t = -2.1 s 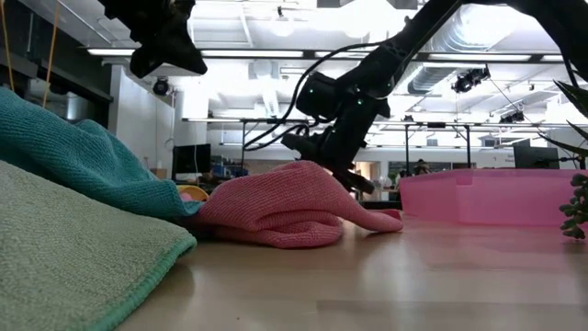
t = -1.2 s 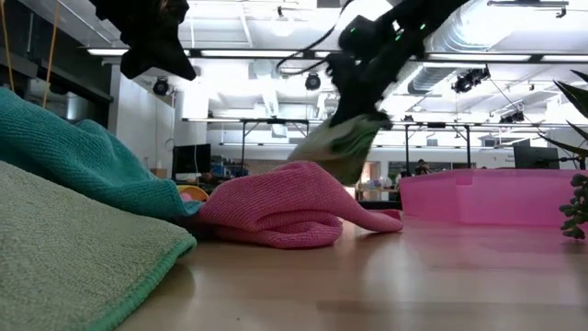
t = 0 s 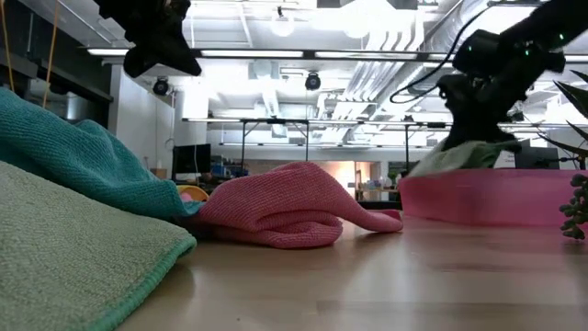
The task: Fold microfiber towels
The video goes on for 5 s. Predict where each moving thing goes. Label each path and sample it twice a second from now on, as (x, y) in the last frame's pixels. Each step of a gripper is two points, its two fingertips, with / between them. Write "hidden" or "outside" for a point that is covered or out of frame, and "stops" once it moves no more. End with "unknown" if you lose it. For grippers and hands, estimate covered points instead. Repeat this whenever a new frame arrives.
folded light green towel: (461, 170) (478, 192) (466, 197) (459, 197) (453, 198) stops
pink plastic bin: (495, 197) (492, 197) (477, 197) (468, 197) (461, 197) stops
robot's left gripper: (200, 73)/(200, 73) (200, 74)/(200, 74) (200, 73)/(200, 73) (200, 74)/(200, 74) (200, 74)/(200, 74) (200, 74)/(200, 74) (216, 49)/(216, 49) (203, 47)/(202, 39) (31, 44)/outside outside outside
robot's right gripper: (443, 155)/(443, 155) (451, 182)/(452, 182) (440, 190)/(440, 190) (435, 195)/(435, 195) (421, 185)/(432, 194) (420, 150)/(435, 158) (368, 81)/(374, 100) (360, 55)/(363, 76) (361, 57)/(363, 77) (360, 64)/(365, 83) (360, 67)/(365, 85)

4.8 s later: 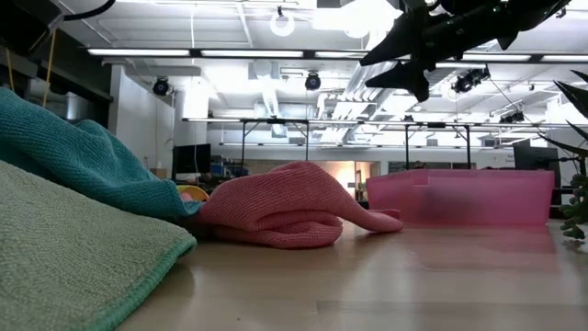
teal towel: (78, 160) (78, 160) (107, 146) (142, 128) (193, 118) (217, 141) (212, 163) (211, 167) (211, 166) (212, 163) (225, 143)
robot's left gripper: outside outside outside (115, 3)/(115, 3) outside (230, 52)/(230, 52) (231, 97)/(231, 97) (224, 100)/(224, 100) (225, 100)/(225, 100) (226, 99)/(226, 99) (211, 50)/(211, 50)
robot's right gripper: (360, 65)/(365, 84) (360, 67)/(366, 85) (361, 69)/(366, 87) (361, 69)/(367, 87) (361, 70)/(367, 89) (361, 68)/(367, 88) (341, 104)/(345, 120) (283, 168)/(286, 171) (270, 215)/(278, 217) (273, 220)/(274, 220) (281, 125)/(281, 125)

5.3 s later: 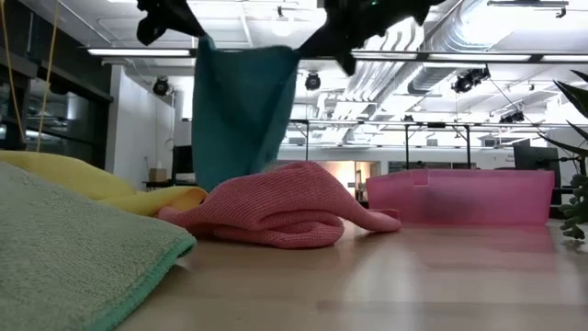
teal towel: (243, 118) (247, 113) (263, 129) (269, 147) (256, 167) (242, 178) (233, 184) (223, 190) (216, 194) (214, 196) (212, 198)
robot's left gripper: (203, 36)/(203, 36) (201, 37)/(201, 37) (210, 77)/(210, 77) (203, 92)/(203, 92) (160, 151)/(160, 151) (124, 148)/(124, 148) (129, 157)/(129, 157) (137, 156)/(137, 156) (119, 172)/(119, 172) (124, 155)/(125, 153) (113, 154)/(94, 151)
robot's right gripper: (301, 51)/(301, 51) (320, 59)/(320, 59) (336, 74)/(336, 74) (335, 80)/(335, 80) (327, 112)/(327, 112) (352, 169)/(352, 169) (365, 172)/(365, 172) (317, 152)/(317, 152) (307, 163)/(307, 167) (302, 160)/(301, 170) (301, 160)/(301, 170)

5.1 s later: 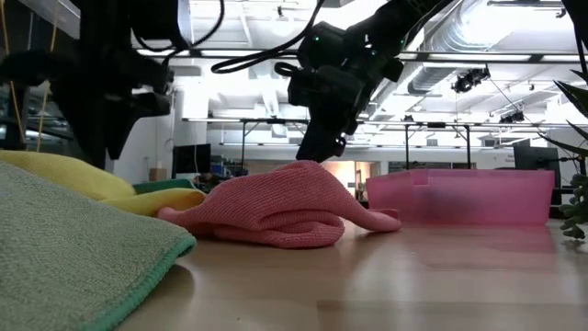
robot's left gripper: (111, 161)/(89, 159) (77, 184)/(48, 185) (102, 183)/(79, 187) (92, 169)/(67, 172) (75, 190)/(49, 194) (97, 190)/(72, 195) (108, 173)/(86, 178) (94, 182)/(69, 186) (90, 189)/(66, 194) (87, 189)/(80, 191) (88, 180)/(88, 180)
robot's right gripper: (301, 160)/(301, 169) (294, 157)/(295, 166) (291, 157)/(293, 166) (289, 155)/(291, 165) (288, 154)/(291, 164) (286, 153)/(288, 162) (284, 152)/(287, 161) (284, 151)/(287, 161) (284, 151)/(287, 161) (284, 151)/(287, 161) (276, 142)/(277, 152)

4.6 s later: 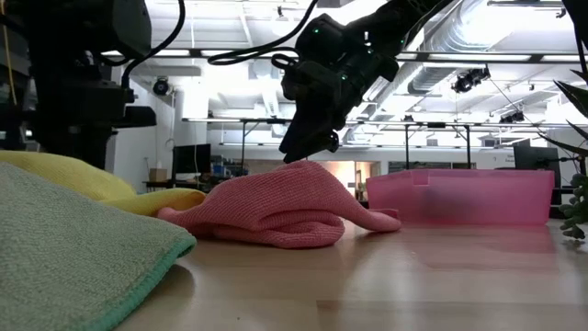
pink towel: (283, 207) (283, 207) (283, 207) (283, 207) (283, 207) (283, 207) (286, 207) (292, 207) (299, 208) stops
robot's left gripper: (84, 190)/(82, 190) (88, 180)/(88, 180) (87, 180)/(87, 180) (87, 180)/(87, 180) (87, 180)/(87, 180) (87, 180)/(86, 180) (87, 180)/(87, 180) (93, 179)/(93, 179) stops
robot's right gripper: (283, 151)/(287, 161) (272, 147)/(270, 155) (249, 192)/(247, 190) (244, 200)/(240, 192) (238, 196)/(235, 191) (232, 195)/(230, 192) (280, 216)/(280, 216) (280, 177)/(280, 177) (254, 179)/(258, 190) (251, 207)/(259, 212) (258, 192)/(258, 193)

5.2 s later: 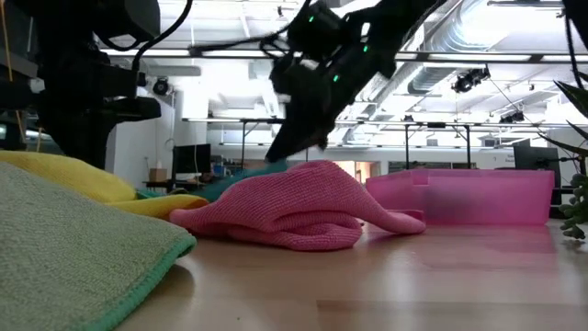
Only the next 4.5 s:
teal towel: (214, 193) (222, 173) (235, 156) (251, 139) (251, 143) (243, 152) (261, 148) (258, 124) (246, 157) (239, 177)
robot's left gripper: (89, 179)/(89, 179) (120, 151)/(120, 151) (178, 101)/(178, 101) (178, 88)/(178, 88) (187, 81)/(187, 81) (166, 100)/(166, 100) (196, 96)/(196, 96) (195, 69)/(195, 69) (168, 132)/(168, 132) (128, 169)/(128, 169)
robot's right gripper: (272, 158)/(272, 158) (308, 125)/(308, 125) (299, 97)/(299, 97) (308, 61)/(308, 61) (317, 79)/(317, 79) (312, 94)/(312, 94) (325, 89)/(325, 89) (320, 84)/(320, 84) (317, 126)/(317, 126) (329, 162)/(329, 162)

